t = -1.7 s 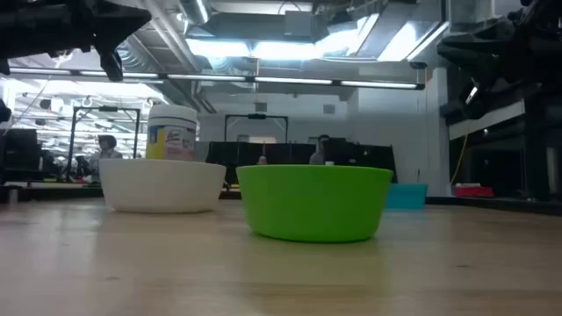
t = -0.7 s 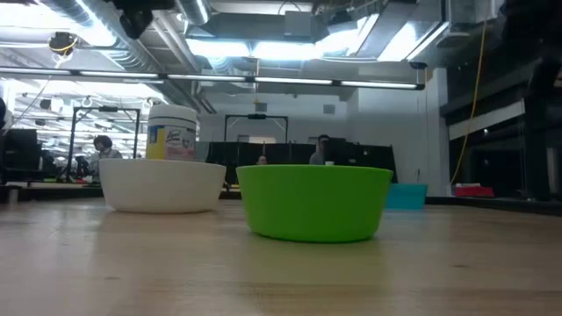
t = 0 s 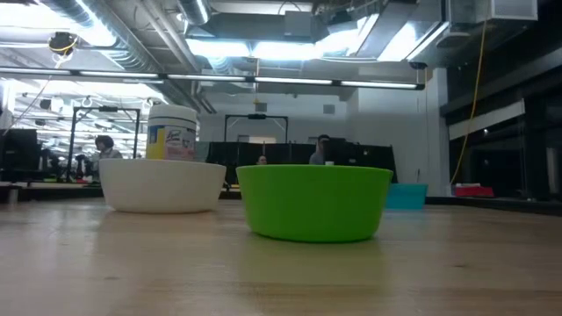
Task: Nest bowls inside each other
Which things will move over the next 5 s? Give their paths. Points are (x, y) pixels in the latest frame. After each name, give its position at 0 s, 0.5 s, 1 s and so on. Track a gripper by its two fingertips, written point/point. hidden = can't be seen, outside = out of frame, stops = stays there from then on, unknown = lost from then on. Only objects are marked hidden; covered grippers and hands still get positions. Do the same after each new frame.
purple bowl: hidden hidden hidden hidden hidden hidden hidden hidden hidden (522, 117) (388, 77)
robot's right gripper: outside outside outside outside outside outside/(552, 161) outside outside outside (467, 132)/(466, 133) (346, 91)/(346, 91)

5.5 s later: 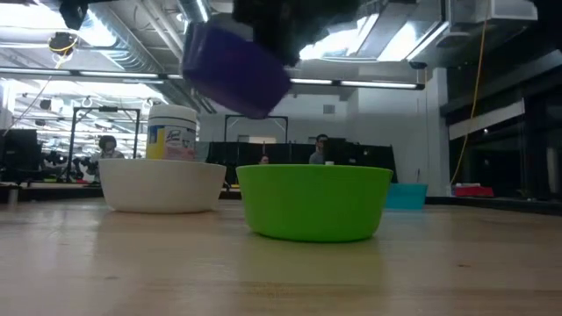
purple bowl: (235, 70) (203, 88) (189, 100) (185, 102) (184, 100) (176, 132) (165, 174) hidden hidden hidden hidden
robot's right gripper: (231, 86)/(231, 87) (207, 93)/(207, 94) (200, 101)/(200, 101) (199, 105)/(199, 105) (192, 95)/(193, 97) (187, 87)/(188, 91) (176, 93)/(179, 101) (233, 94)/(231, 103) (334, 65)/(330, 73) (405, 118)/(402, 124) (402, 149)/(401, 153)

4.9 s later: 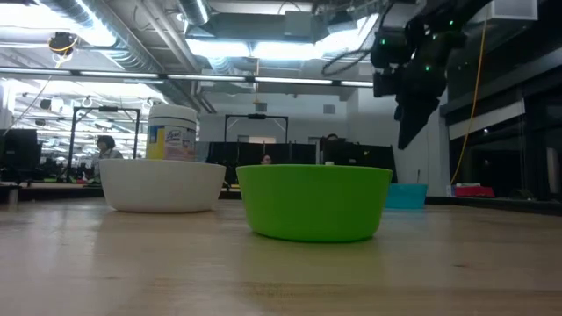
robot's right gripper: (402, 140)/(401, 144) (393, 162)/(392, 166) (390, 174)/(390, 177) (391, 185)/(391, 187) (386, 176)/(386, 176) (368, 49)/(368, 49) outside outside outside outside outside

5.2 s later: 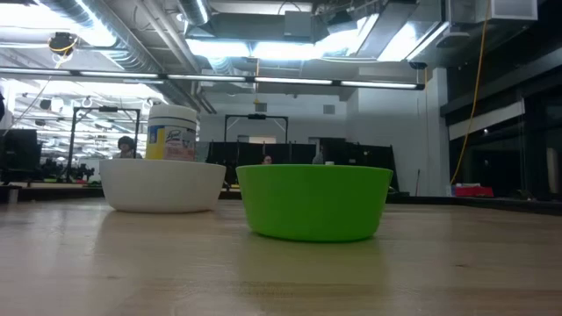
teal bowl: hidden hidden hidden hidden hidden hidden hidden (139, 57) (152, 122) (164, 148) (167, 153)
robot's left gripper: outside outside outside outside outside outside outside (113, 23)/(113, 23) (131, 102)/(131, 102) (149, 132)/(149, 132) (141, 140)/(141, 140)

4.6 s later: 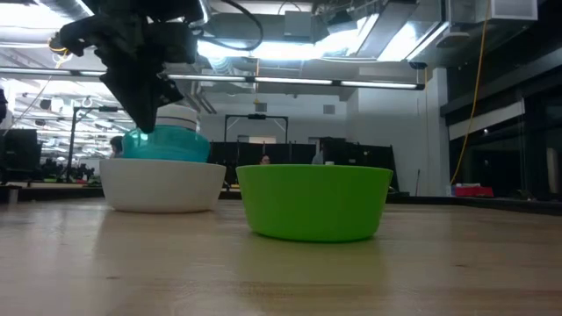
robot's left gripper: (149, 131)/(149, 131) (150, 136)/(149, 136) (164, 138)/(157, 134) outside outside outside outside outside outside outside outside
robot's right gripper: outside outside outside outside (351, 90)/(349, 95) (322, 133)/(320, 138) (318, 165)/(317, 169) (309, 165)/(307, 168) (306, 180)/(305, 183) (305, 177)/(305, 178) outside

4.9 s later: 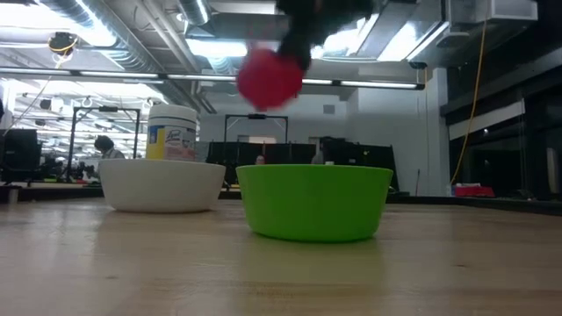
red bowl: (270, 77) hidden hidden hidden hidden hidden hidden (152, 64) (163, 127) (167, 158) (166, 168)
robot's left gripper: outside outside outside outside outside outside outside (127, 35)/(127, 35) (155, 123)/(155, 123) (156, 153)/(156, 153) (156, 156)/(151, 157)
robot's right gripper: (272, 49)/(272, 49) outside outside outside outside outside outside outside outside outside outside

